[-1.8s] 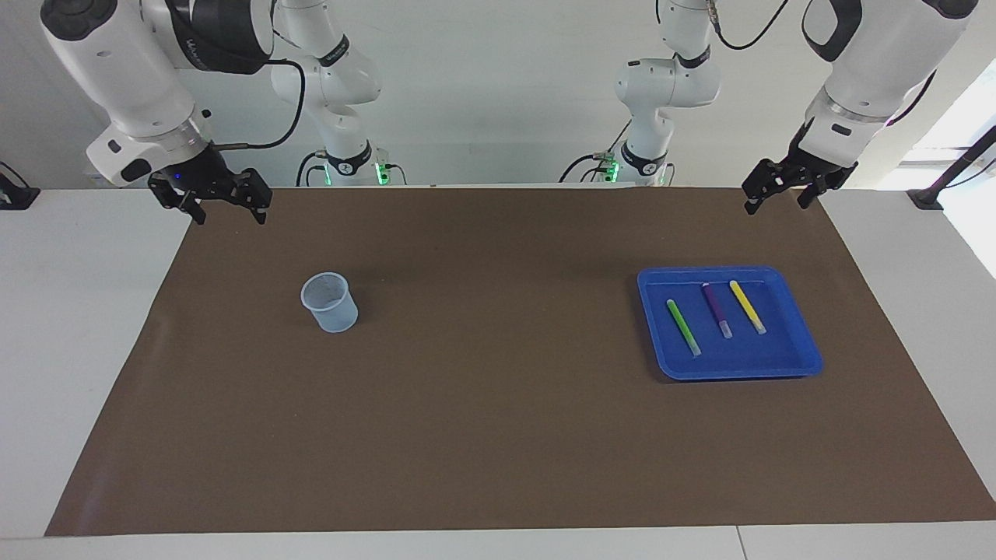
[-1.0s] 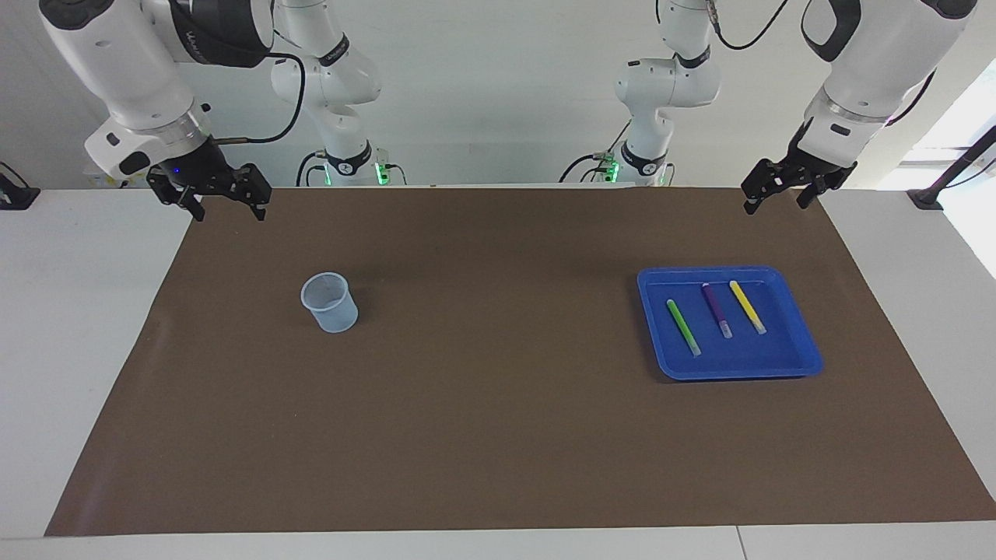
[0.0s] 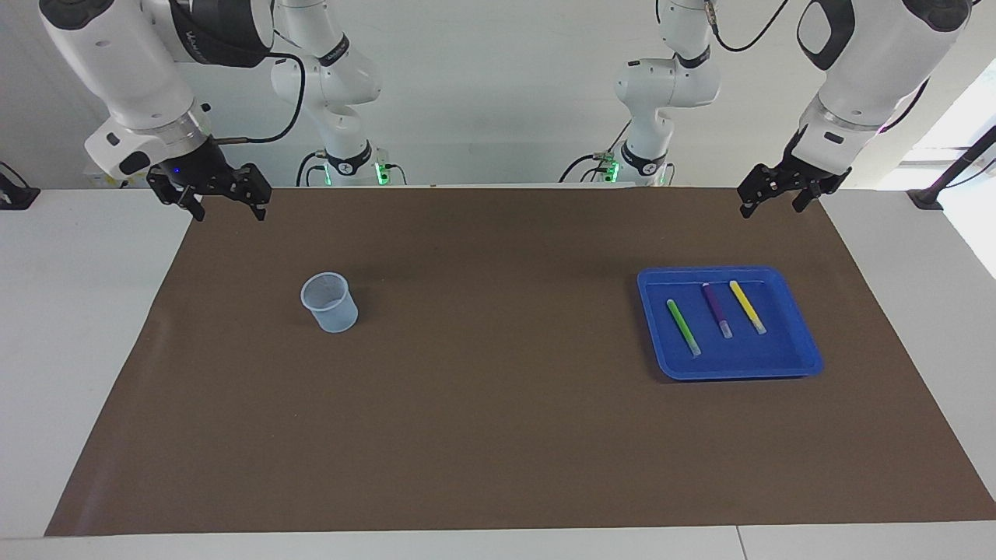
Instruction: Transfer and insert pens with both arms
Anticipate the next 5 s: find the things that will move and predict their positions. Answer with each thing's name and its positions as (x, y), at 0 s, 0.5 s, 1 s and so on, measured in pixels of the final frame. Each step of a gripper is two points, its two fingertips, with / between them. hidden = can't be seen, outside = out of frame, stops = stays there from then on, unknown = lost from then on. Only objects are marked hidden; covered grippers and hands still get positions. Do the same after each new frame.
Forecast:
yellow pen: (747, 306) (747, 306) (747, 306) (747, 306) (747, 306) (747, 306) (749, 307) (749, 307) (704, 275) (635, 234) (558, 206)
robot's left gripper: (748, 213)/(796, 207) (758, 234)/(805, 230) (751, 276)/(791, 270) (744, 305)/(781, 299) (741, 313)/(772, 308) (740, 314)/(765, 310) (747, 315)/(755, 313) (750, 317)/(757, 316) (718, 292)/(724, 289) (639, 236)/(642, 230) (559, 220)/(560, 212)
robot's right gripper: (203, 217)/(260, 216) (203, 217)/(260, 216) (203, 217)/(260, 216) (203, 217)/(260, 216) (203, 217)/(260, 216) (202, 216)/(258, 216) (201, 214)/(258, 214) (192, 213)/(249, 214) (197, 213)/(254, 211) (221, 210)/(277, 205) (273, 198)/(323, 187)

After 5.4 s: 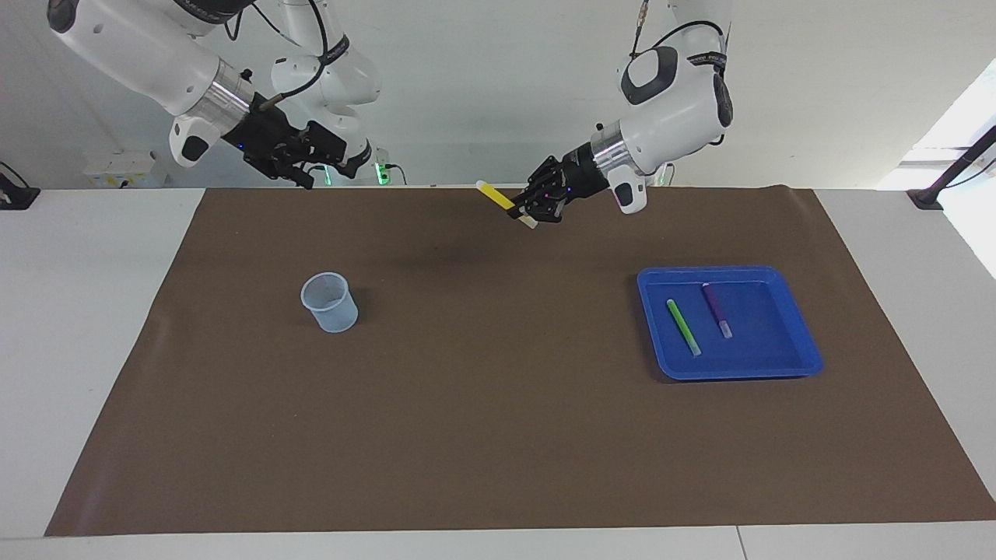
yellow pen: (507, 204) (491, 204) (480, 200) (476, 199) (474, 199) (473, 198) (473, 198) (473, 198) (473, 198) (466, 201) (417, 223)
robot's left gripper: (511, 215)/(511, 208) (495, 213)/(495, 206) (478, 208)/(478, 201) (479, 208)/(478, 201) (477, 208)/(477, 201) (477, 208)/(476, 201) (477, 208)/(476, 201) (477, 208)/(476, 201) (477, 208)/(476, 201) (477, 210)/(477, 199) (503, 230)/(497, 193)
robot's right gripper: (313, 184)/(353, 174) (386, 196)/(424, 189) (418, 195)/(455, 187) (423, 188)/(458, 182) (433, 184)/(465, 177) (438, 182)/(465, 176) (447, 182)/(466, 177) (446, 189)/(465, 185) (452, 189)/(460, 187) (452, 188)/(460, 186) (404, 212)/(412, 210)

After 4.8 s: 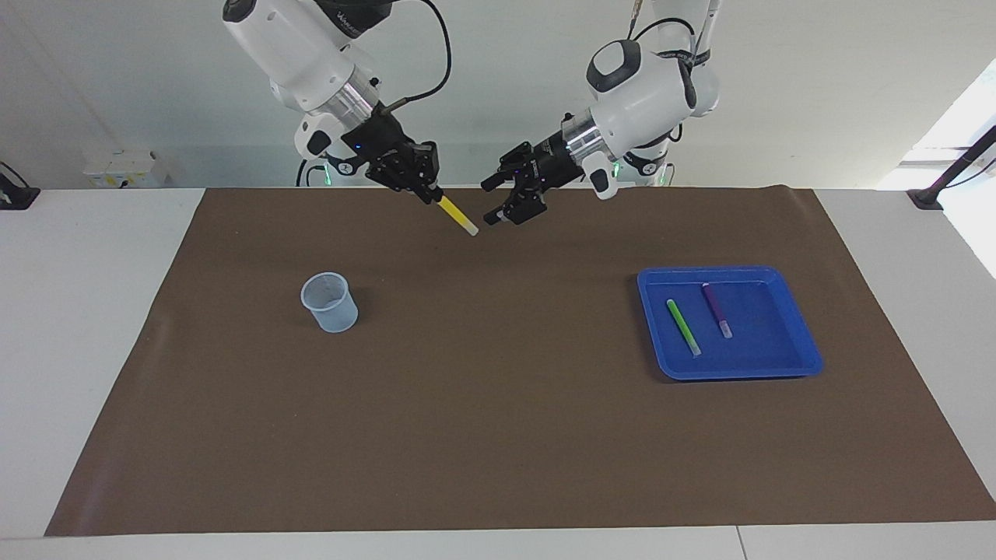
yellow pen: (450, 210) (354, 248) (315, 267) (310, 278) (312, 287) (317, 292) stops
robot's left gripper: (486, 220)/(483, 190) (522, 237)/(519, 204) (567, 235)/(584, 213) (628, 242)/(665, 239) (664, 257)/(707, 261) (675, 284)/(717, 287) (697, 315)/(739, 315) (703, 323)/(741, 323) (705, 322)/(736, 318) (717, 321)/(724, 320) (718, 319)/(724, 319)
robot's right gripper: (433, 199)/(441, 197) (338, 239)/(348, 237) (298, 264)/(308, 262) (300, 277)/(310, 275) (303, 284)/(312, 282) (309, 289)/(318, 287) (311, 287)/(320, 285) (311, 286)/(320, 284) (306, 287)/(326, 282) (302, 281)/(324, 275) (355, 258)/(375, 252)

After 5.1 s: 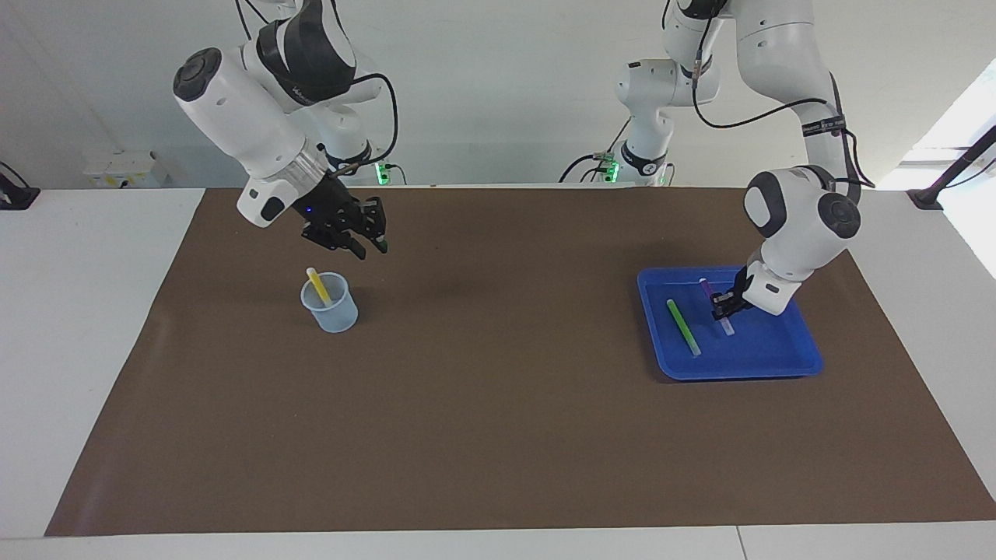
purple pen: (717, 306) (668, 273) (591, 241) (541, 220) (534, 218) (534, 219) (532, 219) (532, 219) (533, 219) (528, 221) (479, 232)
robot's left gripper: (717, 317)/(724, 316) (673, 285)/(678, 281) (593, 246)/(595, 240) (543, 231)/(543, 224) (542, 227)/(541, 220) (542, 231)/(541, 224) (541, 232)/(539, 224) (541, 232)/(540, 225) (542, 232)/(540, 225) (542, 232)/(540, 224) (554, 241)/(543, 201)
robot's right gripper: (368, 255)/(388, 249) (427, 231)/(447, 226) (462, 226)/(481, 221) (497, 213)/(515, 209) (496, 214)/(515, 209) (504, 208)/(523, 203) (511, 205)/(526, 200) (509, 209)/(523, 205) (511, 211)/(519, 209) (509, 212)/(517, 209) (461, 225)/(469, 223)

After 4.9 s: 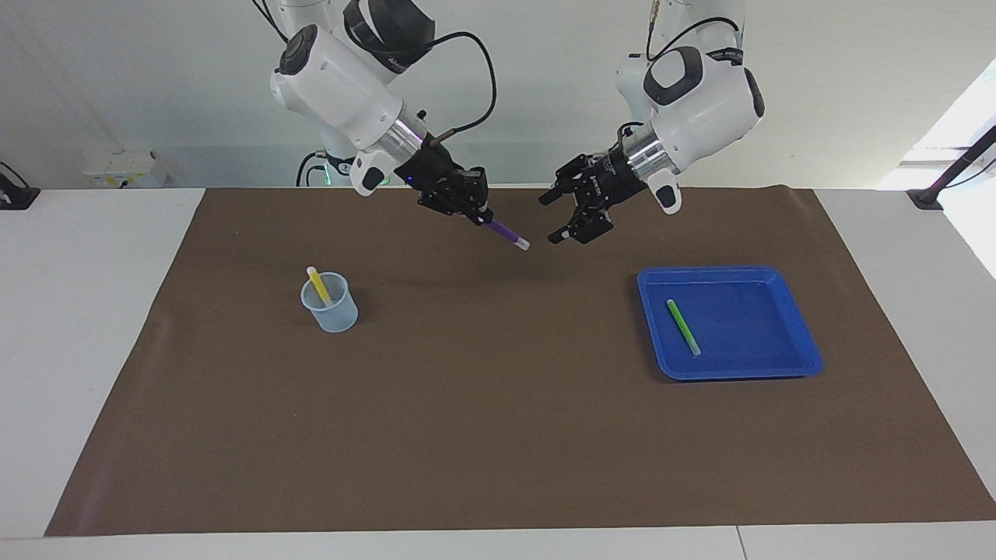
purple pen: (501, 230) (390, 242) (339, 258) (325, 273) (324, 279) (326, 282) (328, 287) (330, 286) (329, 286) (328, 291) (327, 297)
robot's left gripper: (551, 239)/(542, 205) (567, 248)/(557, 210) (598, 267)/(601, 241) (638, 273)/(657, 258) (676, 287)/(710, 280) (680, 317)/(717, 312) (677, 339)/(710, 335) (681, 341)/(699, 339) (686, 341)/(694, 340) (687, 341)/(694, 340) (692, 332)/(699, 332)
robot's right gripper: (482, 221)/(490, 219) (378, 236)/(387, 233) (327, 256)/(336, 252) (319, 270)/(328, 267) (320, 275)/(329, 272) (320, 278)/(329, 274) (323, 283)/(332, 280) (326, 283)/(334, 280) (324, 283)/(333, 280) (324, 283)/(333, 280) (312, 285)/(345, 274)

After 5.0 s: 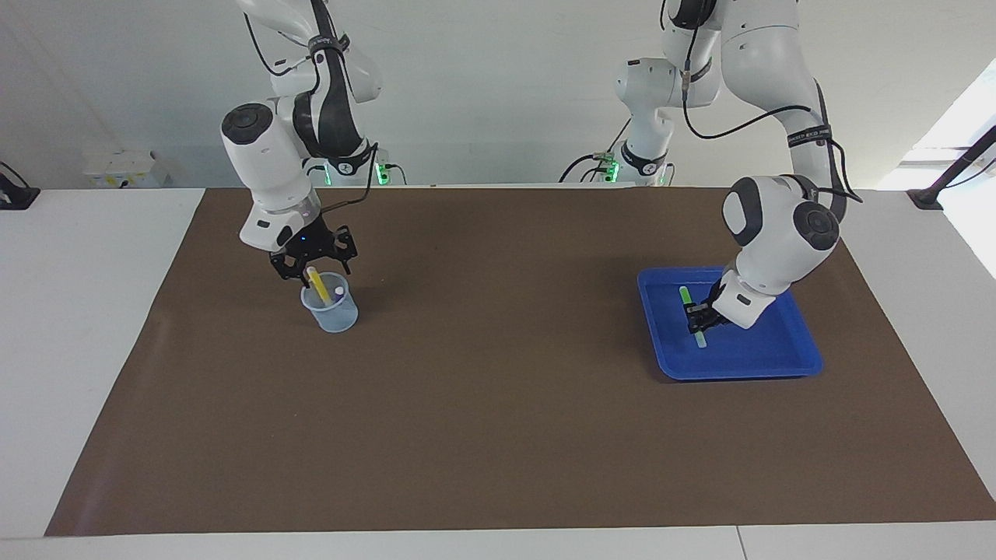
green pen: (693, 317) (688, 284) (653, 247) (605, 227) (564, 220) (540, 214) (534, 208) (531, 207) (529, 207) (520, 209) (472, 222)
robot's left gripper: (693, 331)/(700, 330) (695, 301)/(702, 300) (659, 262)/(663, 258) (613, 241)/(614, 235) (564, 237)/(565, 229) (552, 227)/(552, 220) (543, 221)/(542, 214) (541, 219)/(540, 212) (542, 220)/(541, 213) (541, 221)/(539, 212) (550, 230)/(543, 190)
robot's right gripper: (310, 285)/(346, 273) (299, 275)/(346, 259) (356, 255)/(403, 241) (425, 226)/(463, 223) (472, 203)/(509, 200) (489, 198)/(525, 194) (500, 199)/(531, 194) (506, 200)/(531, 196) (513, 202)/(523, 201) (511, 203)/(518, 202) (418, 231)/(427, 228)

